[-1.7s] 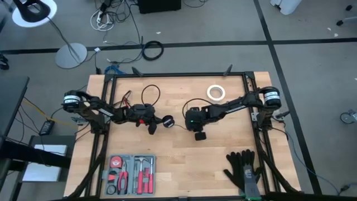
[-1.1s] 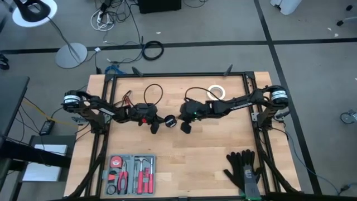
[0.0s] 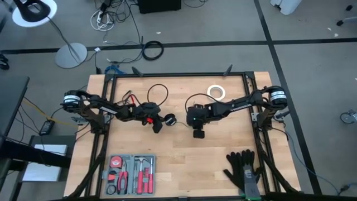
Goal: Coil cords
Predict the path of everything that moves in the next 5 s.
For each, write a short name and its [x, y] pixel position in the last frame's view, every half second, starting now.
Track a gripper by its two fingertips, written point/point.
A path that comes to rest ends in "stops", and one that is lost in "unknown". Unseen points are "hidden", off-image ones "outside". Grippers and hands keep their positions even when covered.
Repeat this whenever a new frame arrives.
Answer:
robot's right gripper: [191, 126]/[191, 123] [196, 126]/[196, 125] [179, 119]/[179, 119] [189, 110]/[189, 110] [169, 112]/[169, 112] [180, 115]/[180, 115] [195, 124]/[195, 123] [191, 126]/[190, 122] [197, 125]/[197, 124] [194, 119]/[194, 118] [195, 128]/[194, 123]

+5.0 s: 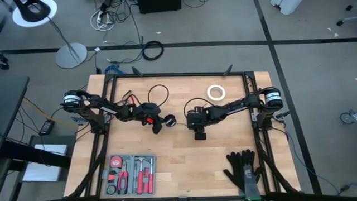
robot's right gripper: [195, 128]/[194, 123] [202, 120]/[202, 120] [195, 125]/[195, 123] [196, 128]/[196, 125] [184, 120]/[184, 120] [170, 117]/[170, 117] [167, 122]/[167, 122] [164, 118]/[164, 118] [164, 115]/[164, 115] [165, 113]/[165, 113] [164, 120]/[164, 120]

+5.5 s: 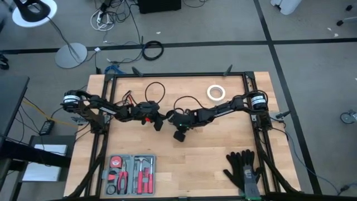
black spool of thin cord: [171, 116] [169, 116] [170, 116] [170, 116] [170, 116] [172, 116] [171, 120] [170, 119] [172, 119] [169, 124] [169, 123]
robot's left gripper: [168, 117]/[168, 117] [165, 118]/[165, 118] [165, 118]/[165, 118] [165, 118]/[165, 118] [165, 118]/[165, 118] [167, 118]/[167, 118] [167, 121]/[167, 121] [166, 121]/[166, 121] [168, 120]/[168, 120] [164, 125]/[164, 125] [165, 120]/[165, 120]
robot's right gripper: [177, 128]/[178, 127] [197, 128]/[197, 127] [195, 128]/[195, 128] [179, 125]/[180, 123] [182, 131]/[183, 127] [183, 130]/[183, 130] [192, 118]/[192, 118] [170, 116]/[170, 116] [189, 125]/[189, 125] [190, 120]/[190, 120] [171, 114]/[171, 114]

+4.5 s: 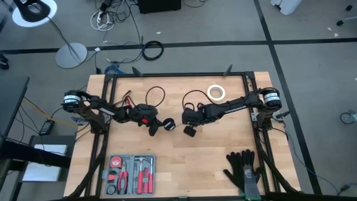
robot's right gripper: [190, 120]/[190, 120] [171, 114]/[171, 114] [181, 127]/[181, 126] [181, 133]/[182, 130] [184, 133]/[185, 133] [193, 116]/[193, 116] [193, 122]/[193, 122] [186, 116]/[186, 116] [180, 116]/[180, 116] [179, 118]/[179, 118] [178, 120]/[179, 118]

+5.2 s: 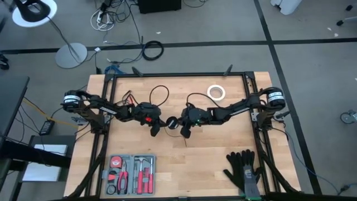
black spool of thin cord: [172, 123] [172, 124] [172, 125] [171, 125] [170, 122] [170, 118] [170, 116] [170, 111] [172, 106] stops
robot's left gripper: [167, 125]/[167, 125] [168, 123]/[168, 123] [169, 123]/[169, 124] [169, 124]/[169, 124] [167, 119]/[167, 119] [167, 116]/[167, 116] [167, 115]/[167, 115] [167, 109]/[167, 109] [169, 106]/[169, 106] [170, 104]/[170, 104] [171, 108]/[171, 108]
robot's right gripper: [176, 122]/[177, 120] [175, 126]/[175, 126] [175, 127]/[175, 127] [174, 127]/[174, 126] [178, 127]/[179, 125] [176, 135]/[177, 133] [172, 139]/[174, 135] [180, 129]/[181, 127] [174, 130]/[176, 127] [175, 130]/[177, 127] [187, 122]/[187, 122]

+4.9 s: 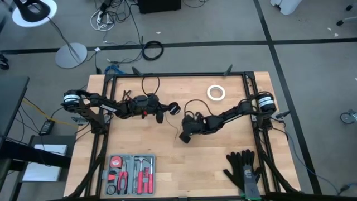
black spool of thin cord: [174, 108] [173, 104] [174, 105] [175, 104] [175, 105] [173, 115] [172, 114] [173, 112] [175, 114] [173, 116] [172, 117]
robot's left gripper: [171, 107]/[171, 107] [170, 103]/[170, 103] [170, 104]/[170, 104] [171, 103]/[171, 103] [171, 104]/[171, 104] [170, 114]/[170, 114] [169, 113]/[169, 113] [171, 109]/[171, 109] [172, 112]/[172, 112] [169, 114]/[170, 115] [165, 111]/[167, 114]
robot's right gripper: [184, 125]/[184, 125] [179, 126]/[179, 125] [174, 128]/[176, 125] [172, 127]/[173, 124] [178, 127]/[178, 127] [189, 113]/[189, 113] [171, 113]/[171, 113] [166, 117]/[166, 116] [180, 119]/[181, 119] [190, 122]/[191, 122] [190, 123]/[190, 123]

